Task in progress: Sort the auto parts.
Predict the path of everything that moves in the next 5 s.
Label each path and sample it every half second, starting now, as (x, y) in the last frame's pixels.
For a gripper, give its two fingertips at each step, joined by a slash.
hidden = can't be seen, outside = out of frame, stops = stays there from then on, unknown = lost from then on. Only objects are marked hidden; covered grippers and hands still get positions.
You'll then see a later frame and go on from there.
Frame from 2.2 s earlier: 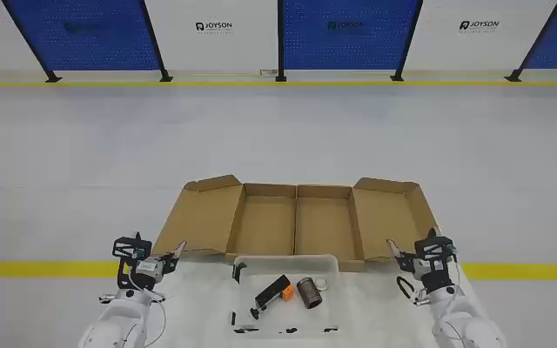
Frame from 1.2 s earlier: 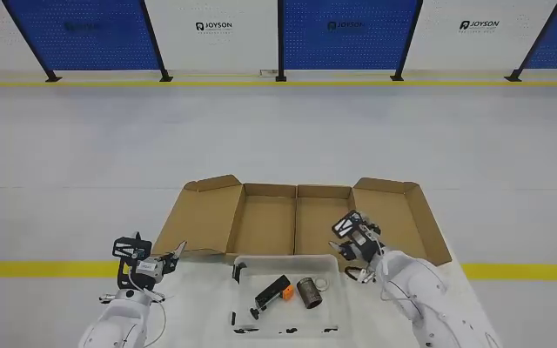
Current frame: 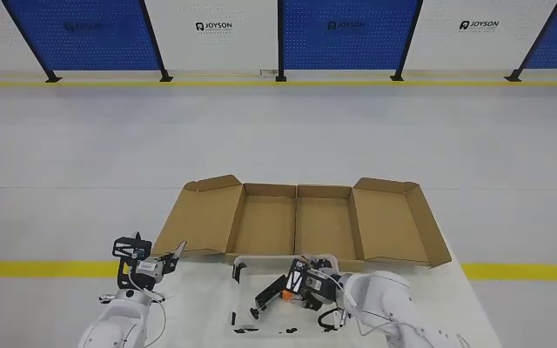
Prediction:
black and orange auto part: (273, 295) (273, 295) (273, 295) (273, 295) (273, 295) (273, 295) (273, 294) (271, 293) (268, 295) (274, 276) (295, 241)
right gripper: (290, 300)/(301, 258) (295, 305)/(307, 264) (296, 297)/(308, 264) (295, 301)/(303, 270) (291, 304)/(295, 274) (282, 305)/(280, 276) (280, 301)/(272, 277) (277, 296)/(269, 279) (275, 293)/(265, 282) (282, 275)/(274, 263) (302, 243)/(298, 230)

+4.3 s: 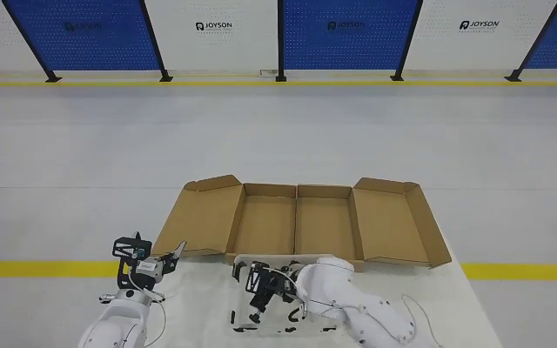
black and orange auto part: (265, 295) (286, 249) (308, 230) (311, 236) (314, 243) stops
right gripper: (273, 293)/(263, 281) (294, 249)/(290, 235) (313, 234)/(310, 222) (306, 241)/(315, 218) (299, 248)/(319, 215) (295, 278)/(314, 237) (291, 312)/(306, 266) (292, 322)/(304, 276) (296, 315)/(307, 274) (300, 308)/(309, 272) (300, 309)/(308, 275)

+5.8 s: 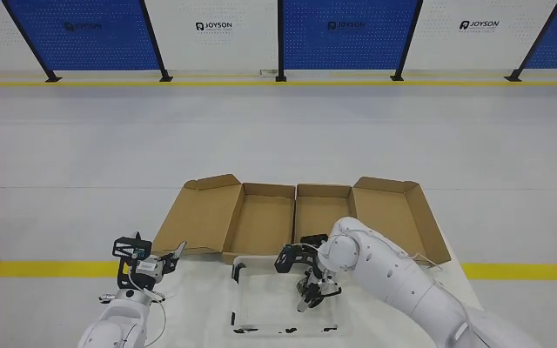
dark metal cylinder: (310, 292) (303, 293) (296, 294) (296, 298) (289, 290) (287, 293) (278, 268) (265, 235) stops
right gripper: (298, 310)/(306, 278) (293, 305)/(301, 281) (287, 300)/(295, 283) (289, 305)/(296, 288) (285, 296)/(288, 278) (284, 299)/(287, 280) (274, 271)/(276, 253) (260, 235)/(262, 218) stops

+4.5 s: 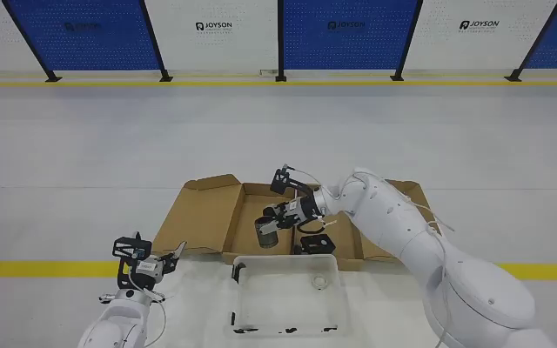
dark metal cylinder: (266, 232) (266, 232) (261, 217) (264, 211) (265, 211) (265, 211) (263, 221) (256, 246) (248, 237) (244, 231) (244, 231)
right gripper: (260, 231)/(264, 216) (260, 231)/(264, 216) (257, 214)/(259, 201) (259, 205)/(260, 197) (260, 204)/(261, 197) (260, 204)/(261, 197) (260, 205)/(262, 196) (259, 205)/(263, 193) (268, 211)/(273, 193) (285, 227)/(292, 198) (280, 247)/(289, 215)

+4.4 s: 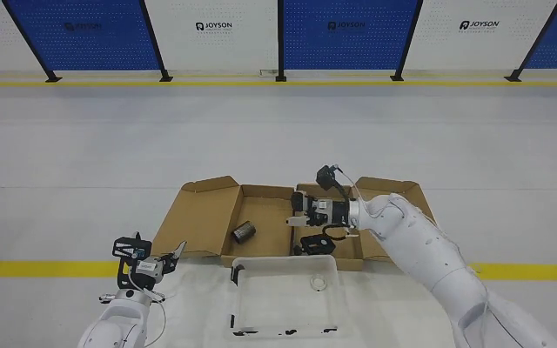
right gripper: (286, 222)/(292, 193) (281, 241)/(290, 210) (276, 261)/(287, 227) (267, 274)/(278, 238) (257, 283)/(269, 246) (254, 285)/(267, 247) (258, 296)/(269, 258) (285, 320)/(292, 273) (295, 321)/(301, 277) (293, 307)/(306, 269) (294, 300)/(308, 266)

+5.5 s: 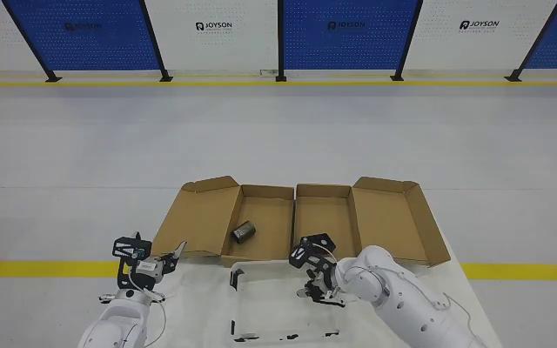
white plastic tray: (287, 301) (289, 300) (289, 300) (289, 300) (290, 300) (296, 299) (297, 298) (297, 298) (297, 298) (297, 295) (298, 293)
right gripper: (297, 294)/(310, 267) (300, 291)/(312, 270) (291, 308)/(301, 283) (293, 312)/(304, 283) (295, 306)/(308, 285) (302, 300)/(314, 284) (300, 298)/(312, 284) (291, 309)/(302, 291) (298, 304)/(310, 288) (298, 293)/(309, 281) (298, 291)/(308, 279)

